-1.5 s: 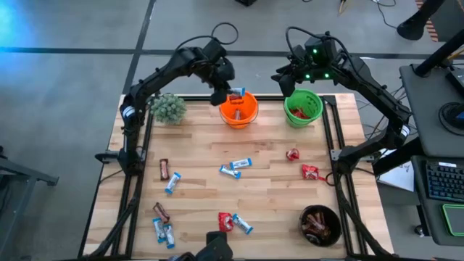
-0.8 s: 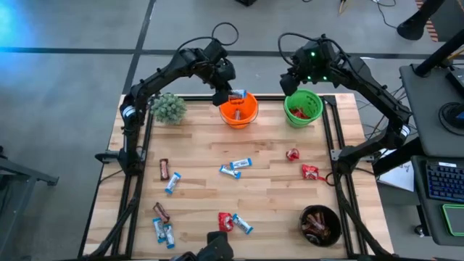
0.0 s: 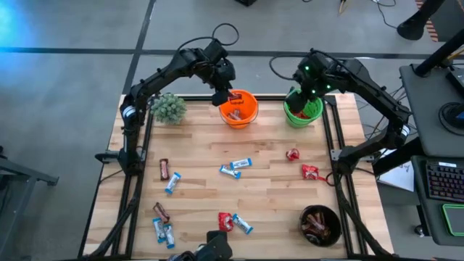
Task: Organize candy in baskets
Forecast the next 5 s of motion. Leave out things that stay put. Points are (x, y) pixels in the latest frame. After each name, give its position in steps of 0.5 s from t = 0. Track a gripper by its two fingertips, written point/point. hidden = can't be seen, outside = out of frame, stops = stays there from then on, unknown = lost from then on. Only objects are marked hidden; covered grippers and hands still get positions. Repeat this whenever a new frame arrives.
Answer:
robot's left gripper: (232, 89)/(232, 96) (231, 89)/(232, 96) (229, 91)/(230, 97) (229, 91)/(229, 98) (226, 89)/(227, 95) (224, 88)/(226, 95) (224, 88)/(226, 95) (224, 89)/(225, 95) (223, 89)/(225, 96) (223, 89)/(225, 96) (220, 93)/(221, 99)
robot's right gripper: (291, 102)/(296, 98) (291, 119)/(297, 115) (296, 142)/(302, 137) (299, 151)/(301, 144) (295, 155)/(294, 148) (291, 154)/(290, 148) (290, 152)/(290, 146) (292, 155)/(292, 148) (293, 156)/(292, 150) (293, 152)/(293, 152) (292, 146)/(292, 145)

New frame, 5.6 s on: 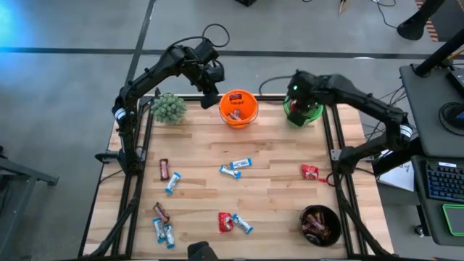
robot's left gripper: (218, 95)/(219, 101) (218, 95)/(219, 101) (218, 96)/(219, 102) (218, 108)/(219, 117) (225, 128)/(225, 137) (230, 149)/(230, 159) (227, 161)/(227, 170) (227, 164)/(226, 173) (228, 168)/(227, 177) (227, 168)/(227, 175) (223, 174)/(223, 175)
robot's right gripper: (299, 104)/(299, 104) (312, 89)/(313, 87) (307, 90)/(311, 85) (307, 91)/(311, 85) (309, 92)/(313, 87) (314, 93)/(318, 88) (319, 92)/(324, 87) (319, 92)/(324, 88) (319, 92)/(324, 88) (321, 95)/(326, 91) (323, 95)/(328, 90)

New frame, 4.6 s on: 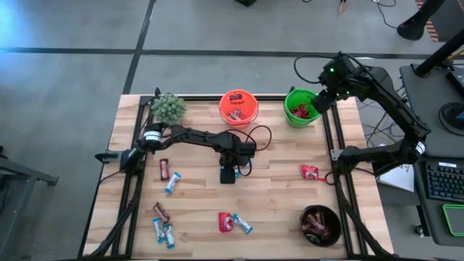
blue and white candy bar: (230, 172) (224, 174) (231, 170) (239, 149) (234, 130) (234, 117) (234, 107) (236, 99) (239, 113) stops
robot's left gripper: (227, 168)/(227, 174) (221, 175)/(221, 176) (229, 170)/(229, 170) (236, 147)/(236, 148) (232, 128)/(232, 128) (224, 110)/(224, 110) (227, 101)/(227, 101) (236, 98)/(236, 100) (234, 95)/(235, 102) (221, 100)/(223, 107) (218, 104)/(221, 110)
robot's right gripper: (322, 95)/(327, 91) (323, 95)/(328, 90) (322, 95)/(327, 91) (313, 103)/(316, 98) (311, 101)/(315, 96) (306, 92)/(310, 88) (304, 87)/(309, 84) (304, 86)/(309, 83) (306, 85)/(310, 82) (301, 88)/(305, 84) (301, 92)/(305, 88)

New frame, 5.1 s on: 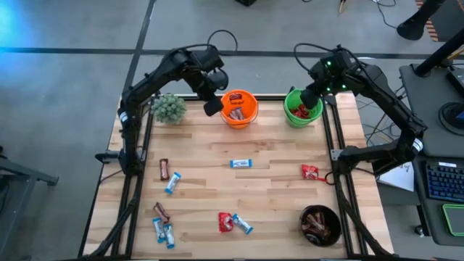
robot's left gripper: (217, 104)/(220, 111) (210, 112)/(215, 119) (205, 139)/(209, 148) (184, 162)/(190, 169) (174, 185)/(180, 193) (163, 201)/(169, 211) (165, 221)/(173, 229) (165, 236)/(175, 239) (162, 242)/(172, 245) (165, 244)/(175, 246) (169, 246)/(173, 247)
robot's right gripper: (302, 92)/(306, 88) (303, 95)/(307, 91) (304, 96)/(308, 92) (304, 96)/(308, 93) (304, 100)/(308, 97) (305, 109)/(309, 106) (306, 114)/(309, 110) (303, 120)/(306, 117) (302, 124)/(305, 120) (301, 128)/(304, 124) (301, 132)/(303, 128)

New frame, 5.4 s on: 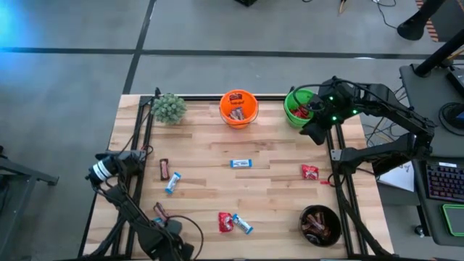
blue and white candy bar: hidden hidden (190, 215) (207, 198) (226, 166) (235, 131) (238, 106) (241, 91) (242, 79) stops
robot's left gripper: (172, 249)/(173, 250) (178, 240)/(178, 240) (186, 226)/(186, 226) (203, 206)/(203, 206) (222, 171)/(222, 171) (227, 136)/(227, 136) (222, 107)/(222, 107) (230, 92)/(230, 92) (237, 87)/(237, 87) stops
robot's right gripper: (300, 133)/(302, 129) (296, 131)/(298, 127) (295, 138)/(295, 134) (289, 134)/(290, 131) (284, 126)/(286, 122) (283, 118)/(285, 114) (260, 112)/(262, 107) (258, 98)/(260, 94) (247, 86)/(250, 81) (243, 80)/(245, 76) (242, 77)/(245, 74)

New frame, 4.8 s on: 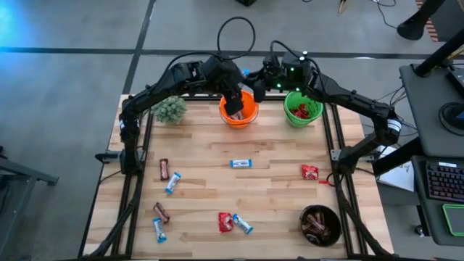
blue and white candy bar: (242, 78) (242, 78) (242, 78) (243, 81) (244, 83) (244, 86) (241, 89) (241, 105) (240, 115) stops
robot's left gripper: (240, 87)/(240, 87) (239, 87)/(239, 87) (239, 86)/(240, 88) (233, 76)/(236, 84) (211, 74)/(214, 80) (205, 70)/(207, 76) (201, 70)/(203, 76) (196, 75)/(198, 80) (193, 71)/(196, 77) (184, 62)/(187, 68) (181, 60)/(185, 65)
robot's right gripper: (242, 79)/(244, 75) (242, 77)/(242, 76) (242, 77)/(242, 77) (249, 73)/(249, 73) (251, 75)/(251, 75) (244, 84)/(244, 83) (241, 88)/(243, 85) (240, 89)/(244, 84) (256, 77)/(259, 71) (277, 62)/(280, 53) (275, 72)/(279, 64)

